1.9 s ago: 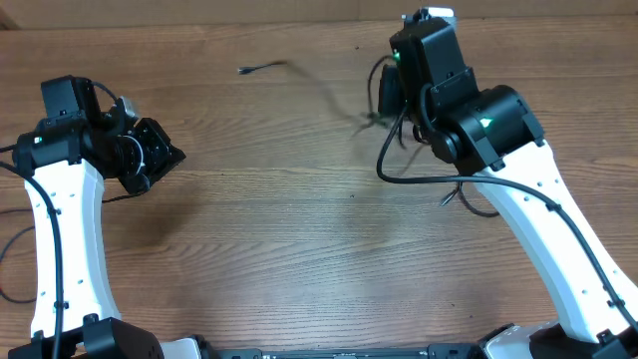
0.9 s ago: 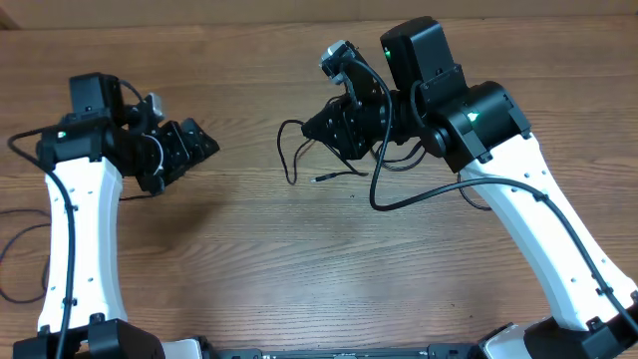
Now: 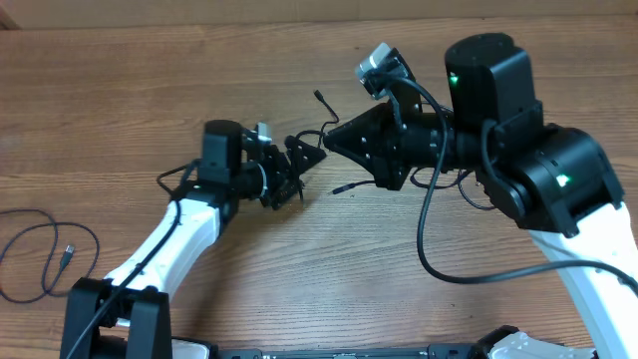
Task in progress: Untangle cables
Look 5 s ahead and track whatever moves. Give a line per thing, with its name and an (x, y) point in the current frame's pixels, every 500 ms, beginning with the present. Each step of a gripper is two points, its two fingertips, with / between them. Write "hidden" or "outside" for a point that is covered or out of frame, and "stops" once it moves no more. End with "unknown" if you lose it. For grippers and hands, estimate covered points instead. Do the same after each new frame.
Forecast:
short black USB cable: (327, 156) (337, 167) (334, 168) (311, 175) (297, 177) (301, 184) (306, 191) (310, 197) (310, 199) (313, 204) (316, 207)
robot's left gripper: (300, 181)/(320, 153) (316, 173)/(319, 170) (300, 163)/(300, 163) (305, 179)/(305, 179) (305, 177)/(305, 177) (305, 175)/(305, 175) (306, 175)/(306, 175) (306, 176)/(306, 177) (306, 180)/(306, 180) (296, 179)/(307, 182) (272, 181)/(301, 174)
robot's right gripper: (329, 140)/(329, 140) (339, 154)/(339, 154) (369, 136)/(369, 136) (347, 128)/(347, 128) (336, 142)/(336, 142) (323, 146)/(339, 156) (314, 146)/(348, 183) (323, 148)/(337, 175) (334, 154)/(338, 163) (338, 162)/(341, 167) (344, 157)/(371, 177)

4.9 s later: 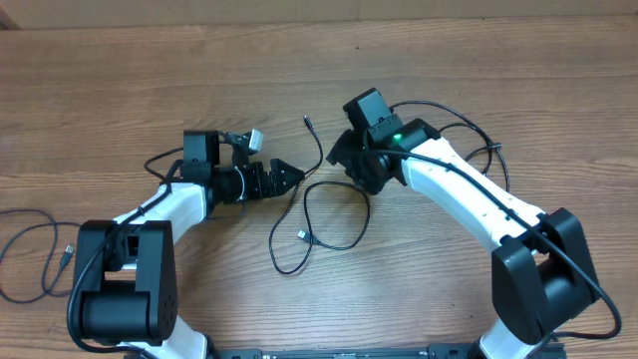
short black USB cable: (316, 207) (316, 207) (316, 207) (315, 208) (314, 209) (280, 189) (191, 143) (98, 108) (69, 105) (58, 105) (82, 106)
robot's left gripper: (274, 180)/(300, 174) (291, 165)/(333, 176) (291, 174)/(329, 191) (294, 190)/(313, 199) (303, 195)/(303, 196) (302, 181)/(302, 181) (225, 126)/(226, 126) (50, 103)/(51, 102) (45, 117)/(45, 117) (14, 113)/(17, 109) (77, 93)/(84, 87)
robot's right gripper: (334, 159)/(359, 178) (426, 156)/(465, 182) (481, 177)/(527, 213) (483, 180)/(530, 217) stops

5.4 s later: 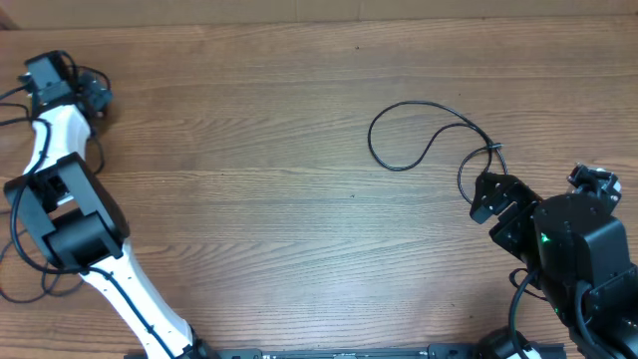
short black USB cable: (76, 112) (68, 120) (72, 120) (102, 103) (118, 100) stops
robot's left gripper: (51, 123)/(81, 90) (15, 124)/(38, 92) (39, 130)/(48, 119) (85, 95)/(102, 84) (37, 80)/(77, 52) (162, 41)/(193, 16) (280, 68)/(326, 62) (245, 85)/(307, 86) (209, 97)/(284, 94) (150, 179)/(220, 157) (211, 214)/(262, 193)

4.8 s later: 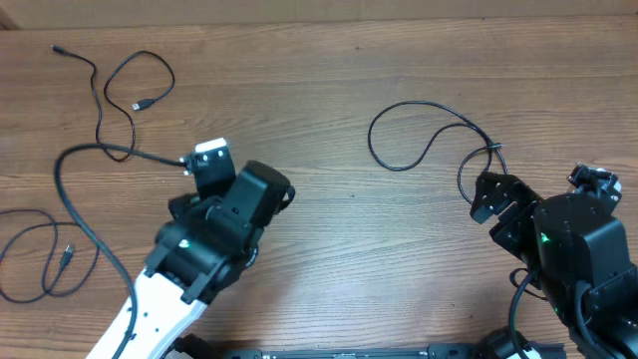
long looped black cable: (448, 150) (448, 150) (448, 150) (448, 150) (448, 150) (448, 150) (448, 150) (448, 150) (448, 150) (436, 151) (379, 156)
robot's left gripper: (198, 201)/(253, 181) (223, 222)/(271, 202) (229, 229)/(277, 212) (205, 215)/(264, 214) (171, 244)/(234, 244) stops
robot's right gripper: (484, 180)/(531, 217) (484, 180)/(531, 217) (484, 180)/(531, 217) (484, 180)/(531, 217) (484, 177)/(530, 213) (483, 171)/(529, 208) (452, 143)/(503, 177) (487, 112)/(522, 150) (477, 125)/(522, 142) (471, 139)/(498, 143) (446, 148)/(446, 148)

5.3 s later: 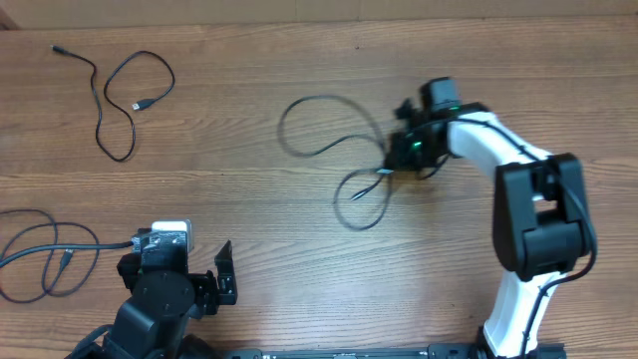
long looped black cable: (344, 159) (304, 197) (304, 197) (304, 197) (304, 197) (304, 197) (304, 197) (304, 197) (304, 197) (304, 197) (297, 189)
robot's left gripper: (170, 247)/(232, 247) (170, 247)/(232, 247) (170, 247)/(232, 247) (174, 243)/(236, 244) (215, 211)/(269, 210) (304, 184)/(342, 171) (325, 187)/(359, 187) (335, 182)/(360, 184) (339, 185)/(356, 186) (339, 186)/(354, 185) (341, 184)/(341, 184)
robot's right gripper: (387, 162)/(387, 162) (347, 196)/(365, 194) (361, 142)/(411, 140) (426, 163)/(489, 163) (479, 220)/(544, 218) (478, 225)/(543, 224) (478, 226)/(544, 225) stops

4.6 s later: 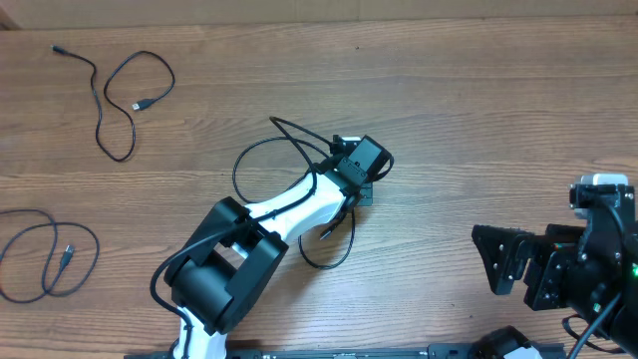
long looped black cable: (304, 197) (295, 186) (241, 170) (195, 176) (169, 180) (174, 181) (175, 182) stops
robot's left gripper: (341, 185)/(351, 185) (336, 184)/(336, 184) (283, 167)/(283, 167) (217, 186)/(217, 187) (212, 197)/(212, 197) (208, 194)/(221, 200) (206, 184)/(246, 199) (194, 132)/(241, 137) (113, 146)/(159, 127) (121, 150)/(155, 132) (122, 142)/(146, 128)
robot's right gripper: (479, 231)/(544, 230) (479, 231)/(545, 230) (479, 231)/(544, 230) (478, 227)/(544, 225) (478, 224)/(544, 222) (483, 221)/(550, 221) (483, 215)/(550, 215) (475, 202)/(542, 203) (469, 197)/(536, 198) (457, 186)/(523, 189) (444, 180)/(510, 183)

